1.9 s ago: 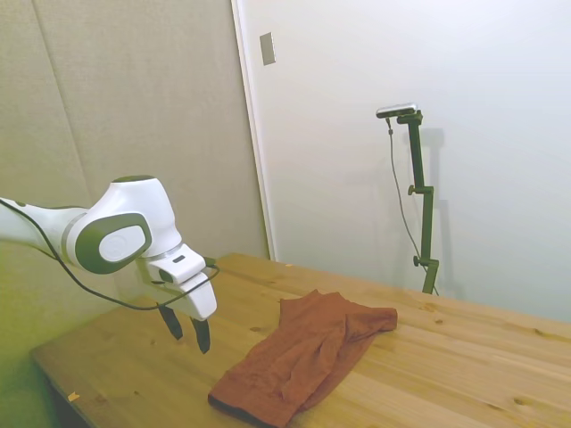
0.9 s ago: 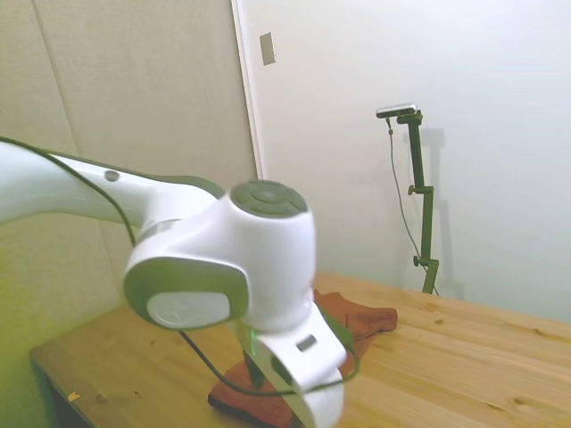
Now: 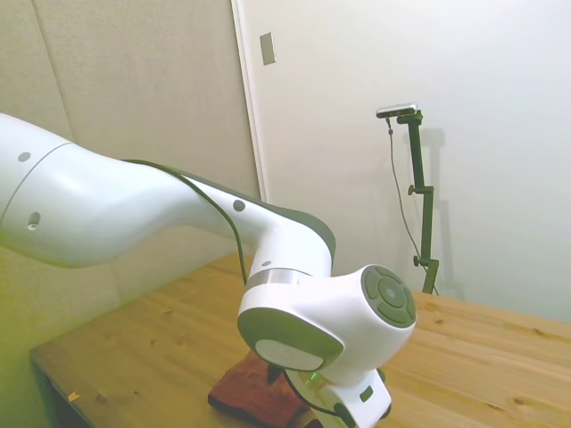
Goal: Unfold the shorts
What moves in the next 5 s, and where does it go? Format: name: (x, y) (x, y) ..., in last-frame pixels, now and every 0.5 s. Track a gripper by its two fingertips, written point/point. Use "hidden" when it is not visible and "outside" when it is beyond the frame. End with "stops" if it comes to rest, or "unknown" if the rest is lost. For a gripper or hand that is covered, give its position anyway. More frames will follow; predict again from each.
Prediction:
rust-colored shorts: (298, 354) (298, 354) (297, 354) (296, 355) (290, 354) (284, 354) (280, 355) stops
gripper: (302, 426)/(273, 384) (293, 425)/(266, 385) (284, 419)/(269, 398) (277, 410)/(275, 405) (254, 350)/(254, 350) (219, 329)/(219, 329) (199, 323)/(199, 323) (182, 330)/(177, 327) (236, 311)/(221, 301) (322, 301)/(299, 290) (334, 308)/(317, 307)

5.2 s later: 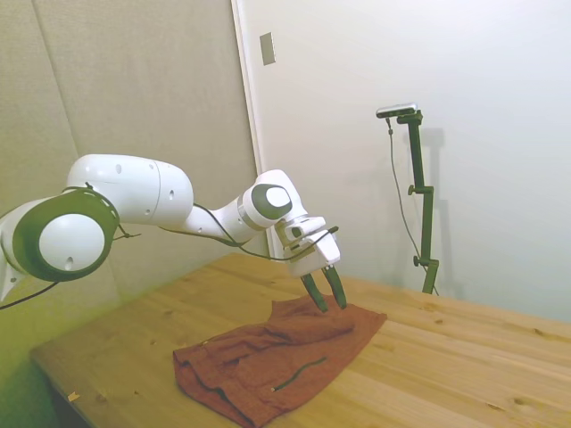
gripper: (342, 304)/(326, 307) (348, 307)/(331, 311) (350, 318)/(333, 321) (351, 320)/(334, 324) (352, 324)/(334, 328) (347, 330)/(335, 332) (345, 335)/(340, 336) (345, 323)/(345, 323) (325, 277)/(325, 277) (297, 254)/(297, 254) (279, 254)/(279, 254)

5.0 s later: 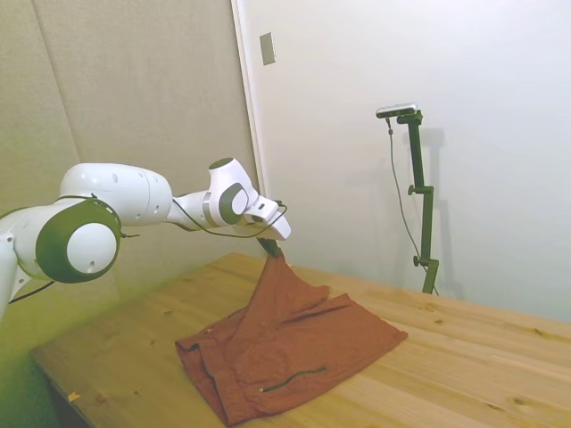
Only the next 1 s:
gripper: (279, 254)/(279, 254) (276, 252)/(273, 252) (273, 260)/(261, 258)

